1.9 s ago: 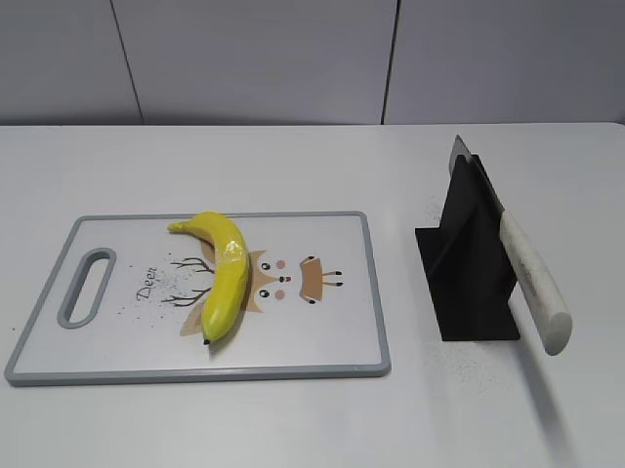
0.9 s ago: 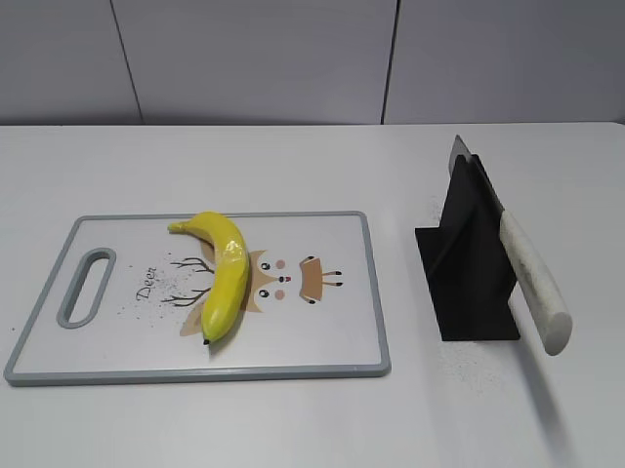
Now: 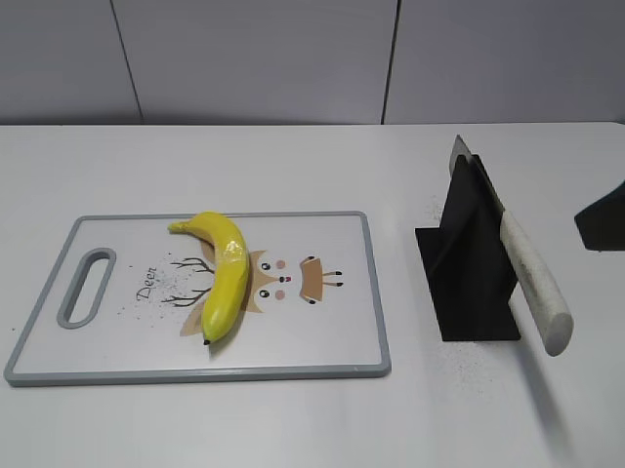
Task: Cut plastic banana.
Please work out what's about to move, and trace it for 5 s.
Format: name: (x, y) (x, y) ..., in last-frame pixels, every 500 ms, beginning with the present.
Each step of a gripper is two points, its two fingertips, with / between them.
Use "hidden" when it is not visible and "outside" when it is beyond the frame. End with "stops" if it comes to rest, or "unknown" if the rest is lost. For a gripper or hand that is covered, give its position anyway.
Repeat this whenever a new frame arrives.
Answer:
knife with white handle: (511, 241) (512, 240) (512, 240) (521, 217) (519, 144) (445, 72) (348, 117) (258, 155) (250, 158) (244, 156) (251, 187)
robot's left gripper: outside outside outside outside outside outside outside (99, 92)/(92, 157) (133, 146)/(127, 183) (142, 180)/(141, 185) (161, 204)/(161, 204)
robot's right gripper: (594, 227)/outside (523, 254)/(586, 239) (507, 303)/(553, 299) (514, 288)/(534, 287) (556, 185)/(578, 184) (475, 117)/(489, 109) (417, 146)/(420, 133) (353, 165)/(351, 152) (344, 173)/(340, 161) (329, 167)/(327, 155) (332, 197)/(330, 186)

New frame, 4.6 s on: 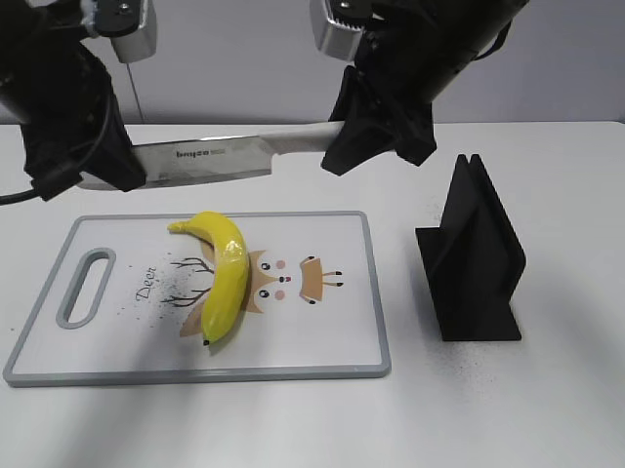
knife with white handle: (243, 155) (252, 192) (270, 246) (264, 192) (269, 174) (278, 164) (339, 86) (456, 66) (539, 141) (534, 177) (532, 213)
robot's left gripper: (142, 180)/(142, 183) (166, 213)/(166, 213) (186, 263)/(186, 265) (169, 216)/(169, 217) (142, 163)/(141, 170) (127, 70)/(144, 129) outside outside outside outside outside
robot's right gripper: (330, 168)/(327, 156) (333, 210)/(331, 199) (345, 276)/(345, 266) (348, 213)/(348, 202) (344, 170)/(343, 157) (356, 171)/(356, 159) (388, 107)/(398, 98) (471, 94)/(490, 92) (542, 179)/(563, 180) (535, 210)/(556, 211) (536, 251)/(558, 252)

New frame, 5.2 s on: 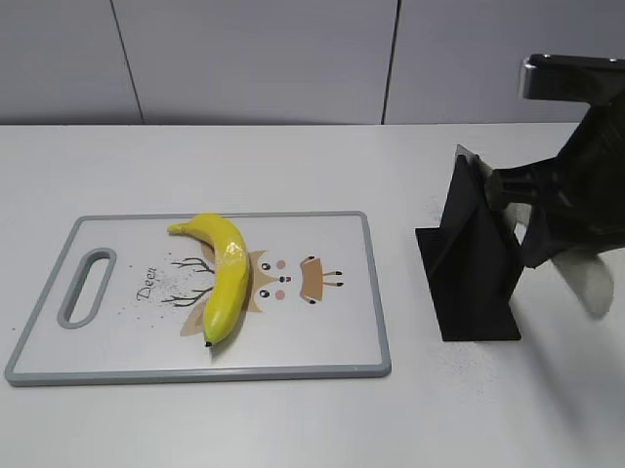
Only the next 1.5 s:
knife with white handle: (533, 230) (520, 261) stops
robot's right gripper: (530, 255)/(559, 256) (523, 232)/(610, 228) outside outside

